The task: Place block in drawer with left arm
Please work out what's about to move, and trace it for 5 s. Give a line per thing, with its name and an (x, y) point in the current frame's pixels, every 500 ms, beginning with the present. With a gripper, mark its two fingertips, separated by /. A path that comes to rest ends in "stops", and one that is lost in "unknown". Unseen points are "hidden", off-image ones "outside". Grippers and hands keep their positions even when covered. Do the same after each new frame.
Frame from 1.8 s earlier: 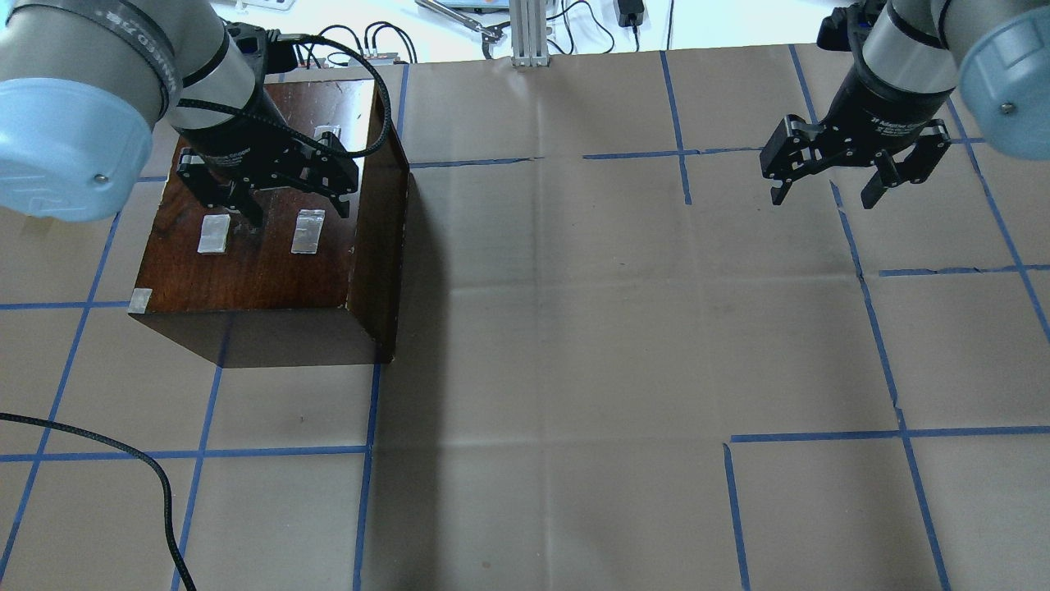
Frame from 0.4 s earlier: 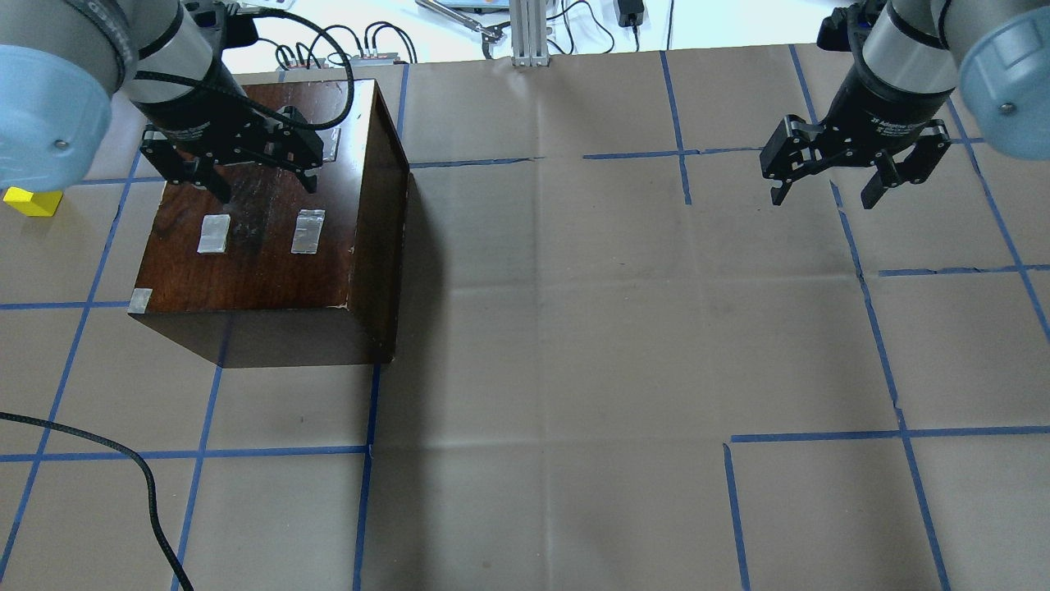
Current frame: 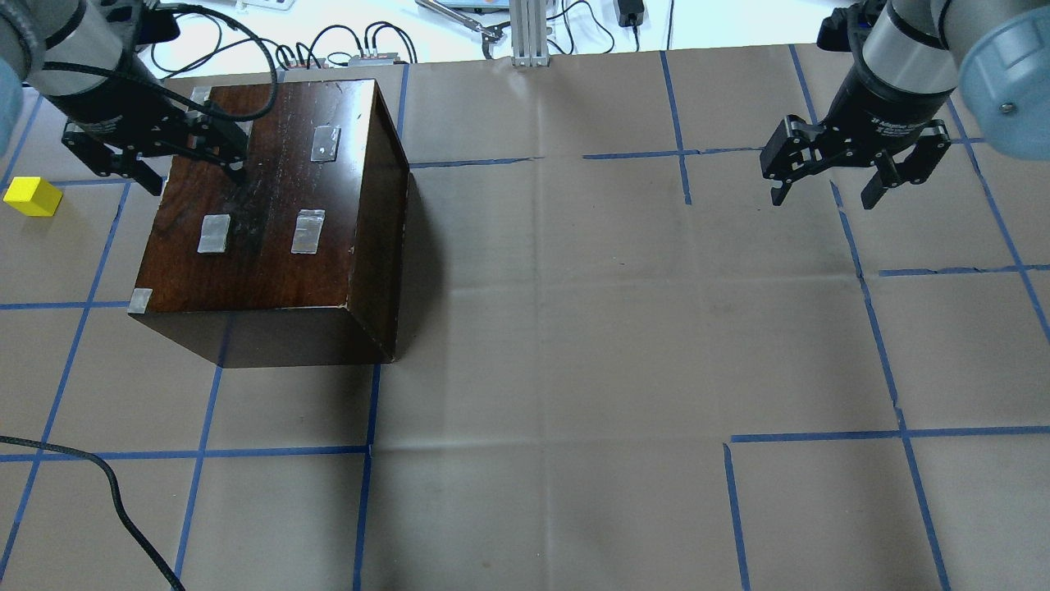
robot's left gripper: (163, 189)/(241, 179) (54, 197)/(129, 188) (19, 186)/(86, 175) (41, 185)/(98, 169) (68, 205)/(117, 191) (92, 224)/(136, 211) (113, 234)/(154, 220) (124, 240)/(165, 226) (130, 237)/(169, 223) stops

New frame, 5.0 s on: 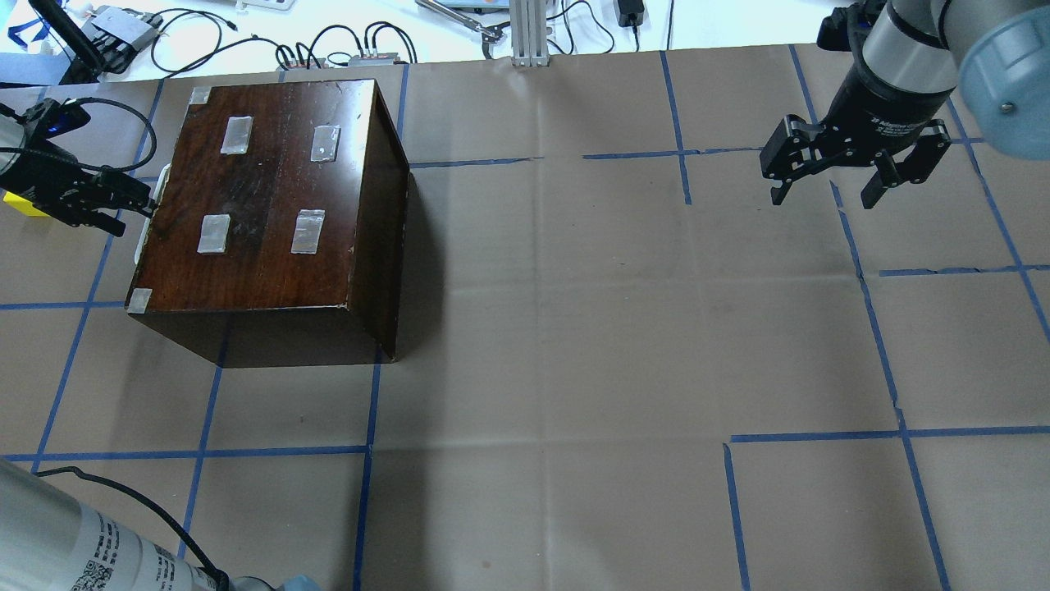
wooden drawer: (256, 217) (247, 217) (229, 218) (211, 219) (194, 220) (181, 221) (167, 222) stops
robot's left gripper: (129, 230)/(169, 218) (117, 228)/(158, 216) (94, 234)/(136, 223) (78, 233)/(120, 222) (61, 233)/(104, 221) (35, 234)/(78, 224) (10, 228)/(55, 219) outside/(14, 190) outside outside outside/(17, 169)

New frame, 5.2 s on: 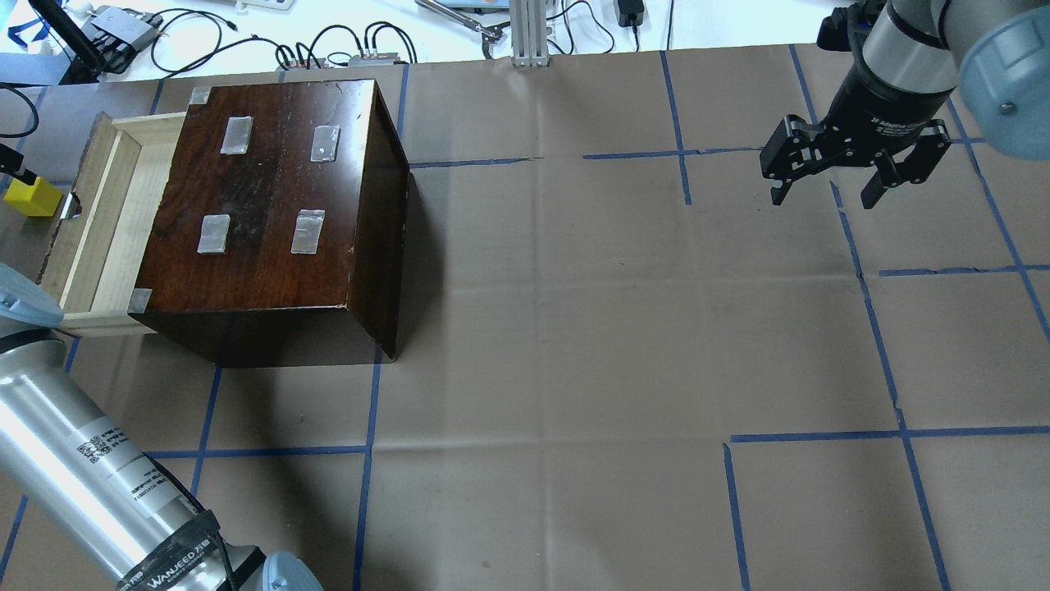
yellow block: (33, 197) (33, 197) (31, 196) (11, 186) hidden hidden hidden (43, 192) (93, 216) (116, 227) (125, 236)
robot's left gripper: outside/(32, 179) (8, 195)/(48, 191) (18, 199)/(50, 195) (2, 193)/(27, 190) outside outside outside (17, 198)/(53, 186) (79, 221)/(115, 211) (107, 233)/(140, 226) (97, 228)/(143, 222)

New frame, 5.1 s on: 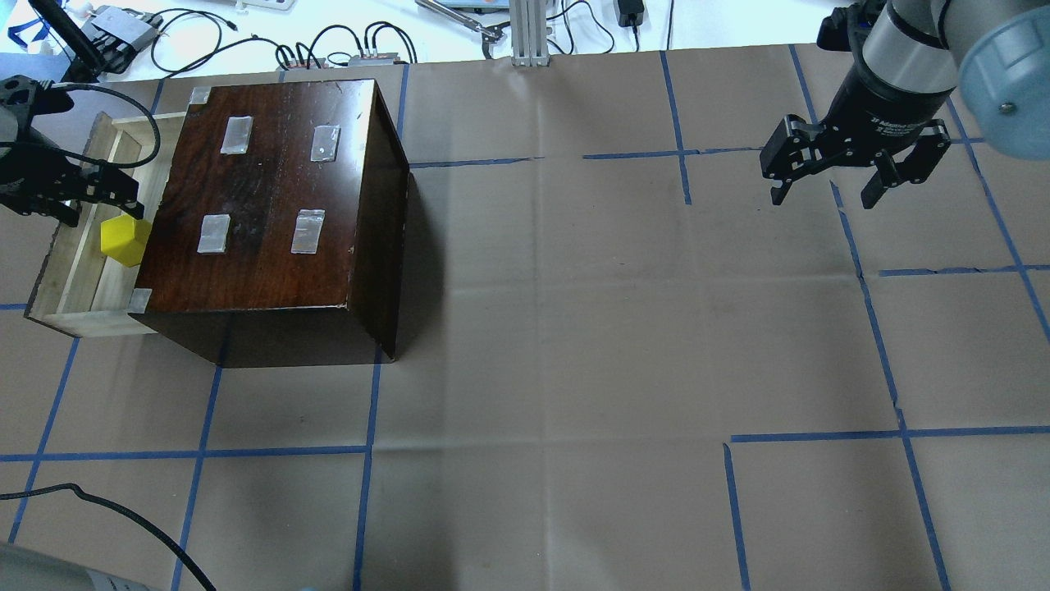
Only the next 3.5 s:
robot's left gripper: (83, 221)/(141, 213) (40, 201)/(109, 192) outside/(71, 174) (2, 184)/(74, 173) (61, 166)/(137, 152) (157, 168)/(237, 152) (253, 195)/(335, 181) (256, 225)/(339, 215)

